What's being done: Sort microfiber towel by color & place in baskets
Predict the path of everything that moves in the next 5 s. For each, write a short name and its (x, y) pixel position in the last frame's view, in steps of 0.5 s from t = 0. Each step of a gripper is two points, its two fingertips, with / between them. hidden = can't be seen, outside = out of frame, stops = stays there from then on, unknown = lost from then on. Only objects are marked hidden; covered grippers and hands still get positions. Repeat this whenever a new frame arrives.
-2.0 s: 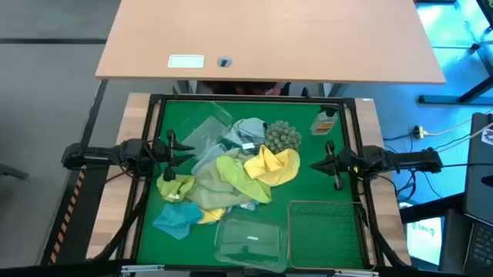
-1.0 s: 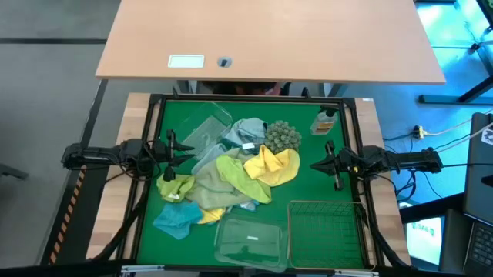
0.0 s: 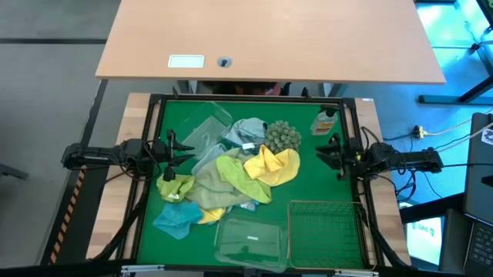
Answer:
yellow microfiber towel: (273, 166) (273, 166) (273, 166) (273, 166) (274, 164) (278, 165) (295, 177) (315, 203) (339, 230) (338, 231) (326, 239)
robot's right gripper: (317, 154)/(316, 148) (306, 162)/(304, 149) (286, 170)/(284, 157) (284, 170)/(281, 159) (280, 162)/(280, 162) (287, 148)/(287, 148) (308, 156)/(308, 156) (331, 198)/(331, 198) (358, 222)/(358, 222) (353, 229)/(353, 229) (335, 232)/(335, 232)

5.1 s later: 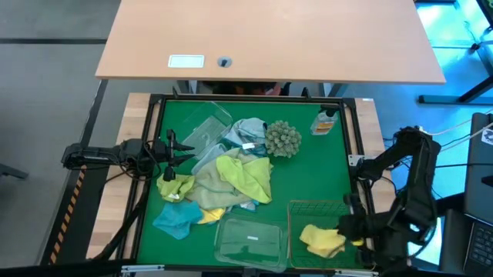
yellow microfiber towel: (324, 240) (321, 237) (319, 234) stops
robot's left gripper: (194, 149)/(194, 155) (194, 149)/(194, 155) (194, 149)/(194, 155) (188, 142)/(188, 148) (194, 143)/(194, 149) (215, 148)/(215, 155) (238, 159)/(238, 165) (242, 166)/(242, 171) (239, 168)/(239, 174) (234, 168)/(234, 174) (236, 170)/(236, 170)
robot's right gripper: (331, 231)/(331, 231) (325, 225)/(325, 225) (320, 225)/(321, 217) (320, 225)/(320, 213) (307, 196)/(306, 184) (296, 176)/(295, 165) (294, 178)/(293, 167) stops

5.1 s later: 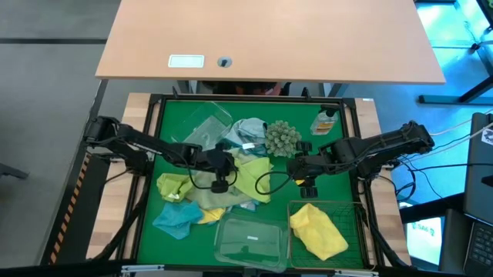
lime green microfiber towel: (248, 176) (249, 167) (229, 141) (205, 112) (195, 115) (201, 128) (203, 133) (202, 136) stops
robot's left gripper: (239, 169)/(239, 169) (244, 156)/(244, 156) (228, 120)/(228, 120) (196, 85)/(196, 85) (192, 94)/(192, 94) (202, 110)/(202, 110) (207, 119)/(207, 119) (209, 129)/(209, 129) (208, 129)/(209, 132) (206, 122)/(207, 126) (204, 119)/(206, 123)
robot's right gripper: (292, 179)/(291, 168) (291, 179)/(291, 168) (291, 179)/(290, 168) (291, 179)/(290, 169) (291, 179)/(290, 169) (291, 179)/(290, 168) (291, 179)/(290, 169) (291, 179)/(290, 169) (291, 179)/(290, 169) (276, 177)/(275, 165) (259, 151)/(260, 140)

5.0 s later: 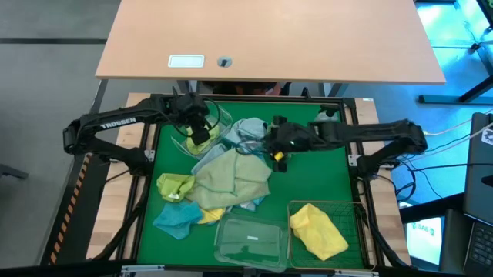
gray-blue microfiber towel: (246, 135) (246, 135) (246, 135) (246, 135) (246, 135) (244, 136) (244, 134) (244, 145) (245, 165) (248, 208) (246, 234)
robot's left gripper: (204, 119)/(206, 123) (206, 122)/(207, 126) (207, 123)/(209, 127) (207, 123)/(209, 127) (207, 123)/(209, 127) (207, 123)/(209, 127) (200, 120)/(202, 124) (191, 123)/(193, 127) (188, 141)/(189, 146) (192, 145)/(192, 149) (193, 147)/(192, 151)
robot's right gripper: (259, 151)/(260, 140) (251, 137)/(252, 128) (254, 139)/(255, 130) (256, 138)/(257, 131) (256, 135)/(257, 134) (250, 129)/(250, 128) (250, 120)/(250, 120) (244, 114)/(244, 114) (241, 146)/(241, 146) (245, 201)/(245, 200) (250, 223)/(250, 222)

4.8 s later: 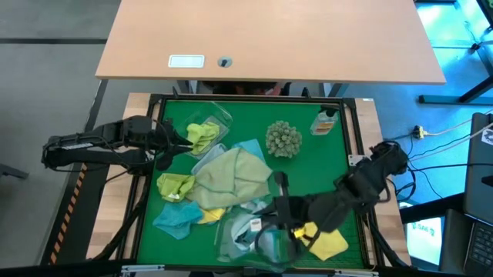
gray-blue microfiber towel: (244, 234) (247, 234) (247, 236) (248, 237) (250, 238) (251, 239) stops
robot's left gripper: (193, 145)/(193, 150) (193, 147)/(192, 151) (193, 147)/(192, 151) (193, 149)/(192, 154) (190, 162)/(188, 167) (186, 174)/(183, 179) (185, 179)/(182, 184) (187, 196)/(183, 200) (186, 208)/(184, 212) (190, 207)/(187, 215) (194, 205)/(193, 213)
robot's right gripper: (252, 217)/(252, 217) (246, 231)/(246, 230) (254, 233)/(254, 232) (264, 239)/(264, 237) (265, 240)/(265, 238) (263, 242)/(264, 230) (259, 255)/(259, 241) (254, 253)/(253, 239) stops

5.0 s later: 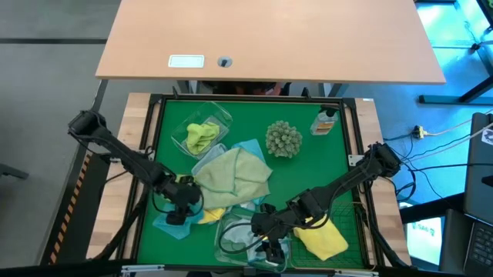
turquoise microfiber towel: (177, 219) (177, 219) (188, 222) (203, 223) (211, 216) (224, 220) (239, 228) (253, 235) (250, 239) stops
robot's left gripper: (194, 205)/(193, 213) (193, 209)/(192, 211) (196, 217)/(196, 217) (203, 219)/(203, 219) (204, 207)/(204, 207) (208, 209)/(208, 209) (241, 226)/(241, 226) (258, 234)/(258, 234) (242, 240)/(242, 240) (237, 246)/(237, 246) (238, 244)/(237, 247)
robot's right gripper: (256, 251)/(255, 237) (256, 251)/(255, 237) (256, 251)/(255, 237) (255, 251)/(254, 237) (259, 248)/(258, 235) (267, 228)/(267, 214) (277, 216)/(277, 203) (281, 214)/(281, 201) stops

